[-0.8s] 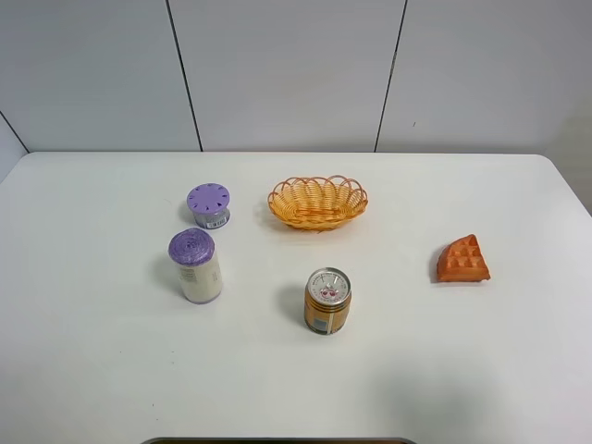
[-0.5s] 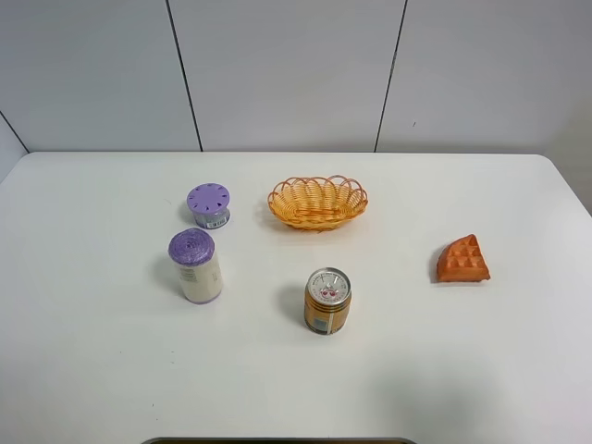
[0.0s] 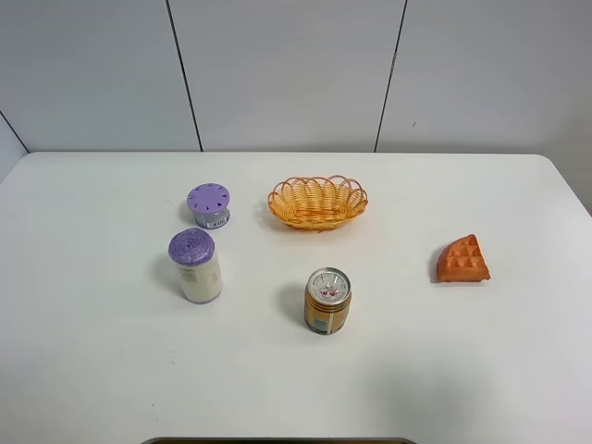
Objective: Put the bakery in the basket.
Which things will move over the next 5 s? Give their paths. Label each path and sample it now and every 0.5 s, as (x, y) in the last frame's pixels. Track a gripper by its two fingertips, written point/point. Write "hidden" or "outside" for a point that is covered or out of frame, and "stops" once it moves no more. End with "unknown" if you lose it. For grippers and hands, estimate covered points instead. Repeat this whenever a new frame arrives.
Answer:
orange-brown waffle wedge: (463, 261) (463, 261) (463, 261) (463, 261) (463, 261) (463, 261) (463, 261) (464, 261) (463, 261) (459, 229) (455, 191)
black robot gripper: outside outside outside outside (454, 250)/(519, 251) (438, 256)/(498, 257) (431, 261)/(489, 264) (436, 264)/(485, 264) (437, 265)/(484, 264) (433, 232)/(482, 231) (428, 194)/(479, 193)

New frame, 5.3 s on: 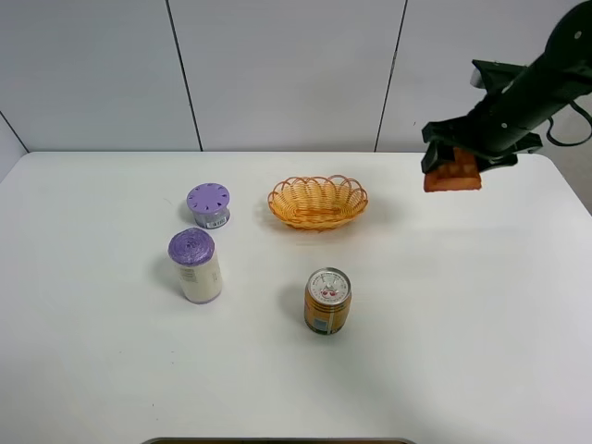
orange-brown waffle wedge: (452, 170) (362, 150) (315, 183) (313, 199) stops
black robot gripper: (426, 172)/(477, 171) (338, 150)/(385, 149) (293, 182)/(335, 181) (292, 194)/(334, 194) (288, 199)/(336, 199) (292, 179)/(345, 180) (370, 133)/(444, 123) (462, 86)/(559, 62) outside outside outside

